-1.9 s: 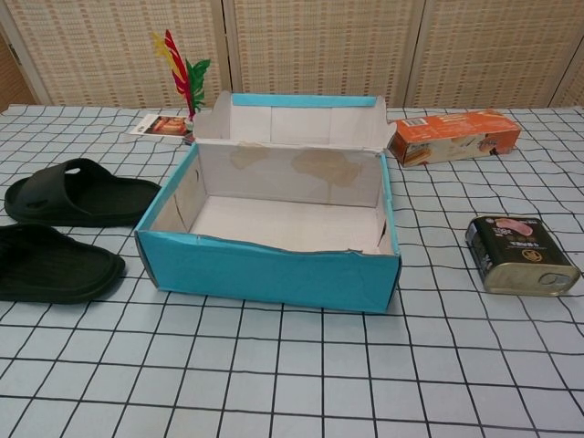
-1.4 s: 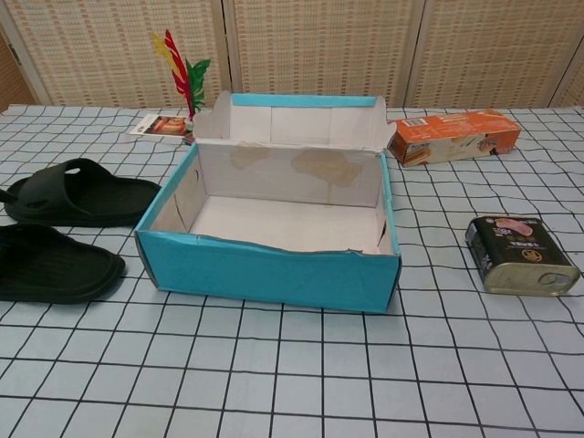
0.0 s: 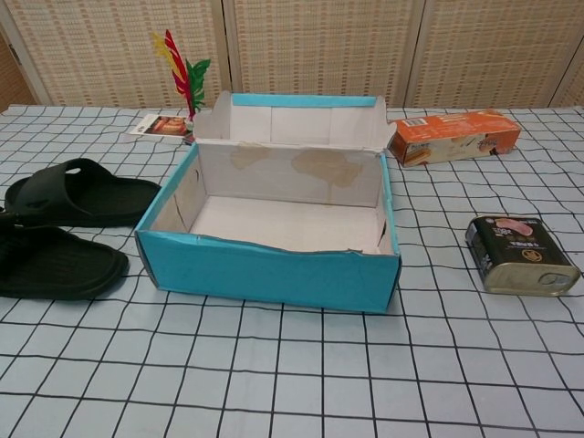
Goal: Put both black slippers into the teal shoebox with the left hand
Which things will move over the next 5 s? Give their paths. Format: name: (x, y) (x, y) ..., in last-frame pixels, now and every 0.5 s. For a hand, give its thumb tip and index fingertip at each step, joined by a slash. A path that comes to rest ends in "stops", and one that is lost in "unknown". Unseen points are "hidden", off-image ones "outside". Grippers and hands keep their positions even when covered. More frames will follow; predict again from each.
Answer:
black slipper: (41, 262) (35, 241) (34, 150) (192, 106) (277, 135) (274, 170) (264, 205) (272, 217) stops
teal shoebox: (274, 209) (274, 209) (274, 209) (274, 209) (274, 209) (271, 206) (261, 205) (267, 211) stops
left robot hand: (0, 252)/(22, 228) (0, 234)/(28, 215) (0, 145)/(19, 123) (139, 121)/(190, 80) (231, 149)/(287, 114) (238, 180)/(286, 155) (234, 215)/(276, 189) (238, 221)/(291, 175) (255, 159)/(297, 100) (144, 144)/(177, 88) (77, 182)/(113, 132)

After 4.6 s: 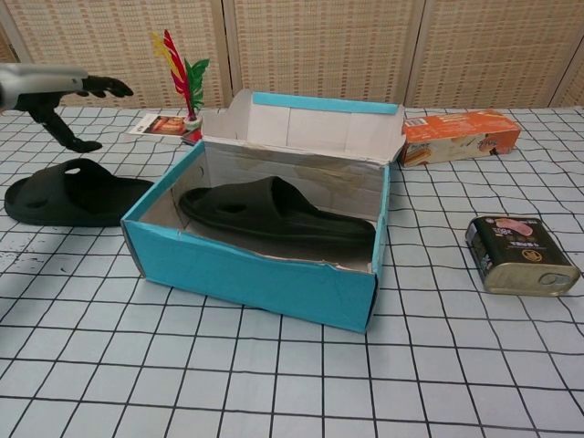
black slipper: (276, 217) (276, 217) (276, 217) (276, 217) (276, 217) (276, 217) (276, 217) (276, 217) (271, 216) (263, 214) (254, 208)
black slipper: (82, 196) (82, 196) (77, 194) (69, 189) (70, 148) (115, 93) (188, 115) (241, 159) (257, 184) (253, 198) (241, 211)
teal shoebox: (270, 213) (270, 213) (270, 213) (270, 213) (270, 213) (270, 213) (270, 213) (270, 213) (265, 211) (256, 208) (251, 200)
left robot hand: (102, 146)/(133, 93) (67, 195)/(106, 146) (55, 203)/(97, 157) (50, 198)/(84, 162) (49, 156)/(80, 125) (92, 96)/(118, 61) (154, 114)/(191, 76) (204, 155)/(242, 119) (221, 181)/(259, 144) (217, 198)/(258, 160) (206, 215)/(250, 180)

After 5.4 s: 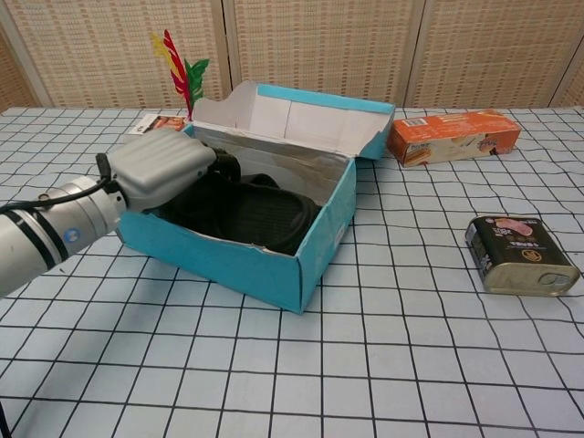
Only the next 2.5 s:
black slipper: (246, 203) (242, 204) (249, 210) (250, 214) stops
black slipper: (228, 214) (217, 232) (222, 232) (224, 225) stops
teal shoebox: (244, 195) (240, 197) (247, 202) (248, 206) stops
left robot hand: (195, 219)/(237, 184) (190, 235)/(242, 203) (197, 233)/(264, 183) (194, 222)/(265, 158) (181, 188)/(241, 118) outside

